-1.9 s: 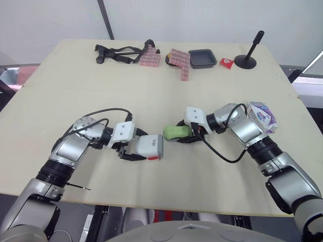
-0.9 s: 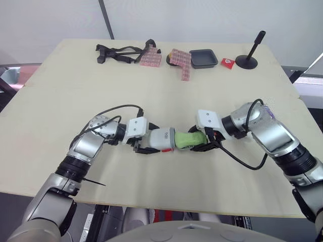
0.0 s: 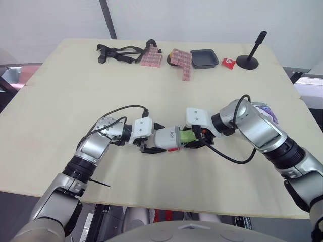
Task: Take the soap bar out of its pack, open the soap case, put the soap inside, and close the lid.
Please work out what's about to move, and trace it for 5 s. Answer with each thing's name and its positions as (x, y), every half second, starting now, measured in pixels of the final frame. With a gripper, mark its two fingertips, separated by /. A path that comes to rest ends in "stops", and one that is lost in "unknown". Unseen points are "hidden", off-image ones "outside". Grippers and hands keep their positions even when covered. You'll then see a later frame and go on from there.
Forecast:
green soap bar: (183, 137) (182, 136) (179, 138) (175, 140) (174, 140) (174, 137) (177, 131) (184, 127) stops
grey soap case with red tab: (168, 139) (169, 139) (169, 140) (170, 141) (169, 141) (169, 138) (171, 131) (178, 128) (180, 127) stops
left gripper: (167, 129)/(167, 150) (168, 129)/(168, 151) (168, 130)/(169, 152) (169, 131)/(169, 152) (168, 130)/(168, 152) (168, 127)/(168, 149) (170, 121)/(171, 144) (177, 117)/(179, 141) stops
right gripper: (181, 131)/(183, 147) (180, 131)/(182, 146) (186, 133)/(187, 144) (193, 135)/(193, 139) (187, 139)/(187, 140) (197, 140)/(197, 147) (206, 140)/(203, 151) (194, 134)/(187, 141) (188, 132)/(180, 135) stops

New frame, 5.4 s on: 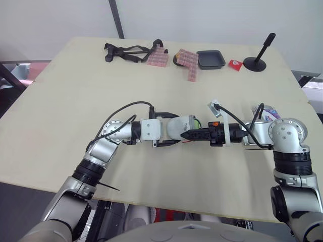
green soap bar: (186, 127) (189, 128) (198, 129) (199, 131) (198, 131) (198, 131) (197, 132) (196, 132) (195, 133) (191, 133) (186, 133)
grey soap case with red tab: (181, 128) (184, 129) (191, 131) (194, 133) (194, 133) (193, 133) (193, 134) (192, 134) (192, 135) (188, 135) (184, 136)
left gripper: (180, 116)/(181, 141) (171, 115)/(173, 140) (176, 112)/(178, 136) (189, 119)/(190, 143) (195, 122)/(197, 146) (195, 121)/(197, 145) (195, 122)/(198, 144) (195, 124)/(198, 143) (195, 126)/(197, 142) (190, 127)/(193, 142) (185, 127)/(188, 142)
right gripper: (186, 133)/(180, 135) (189, 134)/(183, 137) (196, 125)/(194, 141) (198, 126)/(199, 144) (198, 125)/(199, 142) (197, 125)/(199, 142) (197, 126)/(198, 143) (196, 127)/(197, 144) (195, 127)/(196, 144) (198, 128)/(197, 145) (202, 129)/(197, 146)

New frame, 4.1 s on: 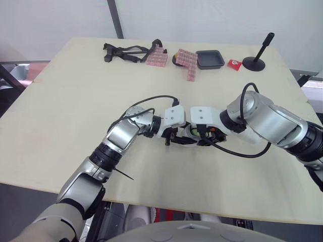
green soap bar: (195, 133) (190, 133) (185, 133) (180, 134) (180, 136) (182, 143) (184, 145) (186, 145) (188, 144) stops
grey soap case with red tab: (192, 135) (187, 135) (183, 136) (179, 136) (179, 139) (181, 145) (183, 146) (184, 146) (186, 145) stops
white soap case lid: (251, 136) (250, 135) (248, 134) (246, 133) (244, 132) (244, 132) (244, 132) (245, 132) (249, 134) stops
left gripper: (195, 127)/(197, 142) (189, 127)/(192, 142) (183, 127)/(187, 142) (178, 127)/(182, 142) (178, 129)/(182, 144) (179, 135)/(182, 152) (180, 136)/(184, 153) (182, 136)/(186, 153) (183, 135)/(188, 152) stops
right gripper: (195, 127)/(196, 144) (199, 128)/(197, 145) (203, 129)/(197, 146) (207, 130)/(198, 147) (210, 131)/(201, 151) (235, 135)/(224, 154) (281, 141)/(266, 157) (271, 127)/(261, 145) (253, 125)/(247, 143) (250, 126)/(246, 143) (249, 126)/(244, 141)

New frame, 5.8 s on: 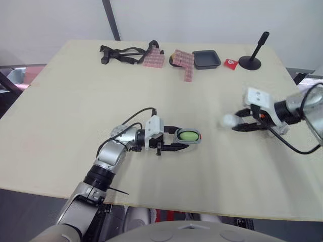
white soap case lid: (233, 121) (219, 125) (204, 128) (190, 132) (190, 131) (190, 131) (190, 131) (189, 134) stops
purple and white soap pack: (271, 120) (271, 120) (272, 121) (273, 122) (273, 122) (273, 122) (274, 122) (274, 122) (264, 118) stops
right gripper: (234, 114)/(231, 129) (220, 117)/(218, 132) (205, 119)/(205, 135) (191, 122)/(192, 138) (194, 125)/(196, 144) (198, 128)/(200, 150) (202, 131)/(203, 155) (213, 130)/(208, 150) (223, 142)/(215, 163) (223, 147)/(219, 158) (210, 139)/(208, 147)

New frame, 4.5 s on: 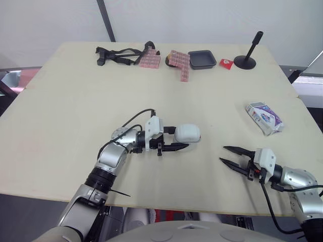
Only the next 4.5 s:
grey soap case with red tab: (187, 140) (187, 140) (187, 140) (187, 140) (186, 140) (186, 140) (185, 140) (182, 141) (177, 145) (175, 148)
white soap case lid: (188, 133) (188, 133) (187, 133) (187, 133) (187, 133) (187, 133) (186, 133) (182, 129) (177, 128) (175, 131)
left gripper: (186, 130)/(190, 145) (186, 130)/(190, 145) (185, 130)/(190, 145) (185, 130)/(190, 145) (185, 130)/(189, 144) (185, 130)/(189, 144) (184, 130)/(188, 144) (181, 131)/(185, 141) (178, 137)/(182, 140) (178, 142)/(181, 141)
right gripper: (223, 147)/(219, 158) (210, 139)/(208, 147) (198, 132)/(196, 137) (185, 124)/(185, 126) (187, 128)/(187, 130) (187, 129)/(187, 131) (188, 127)/(188, 129) (202, 124)/(200, 141) (208, 127)/(206, 155) (206, 132)/(204, 160)

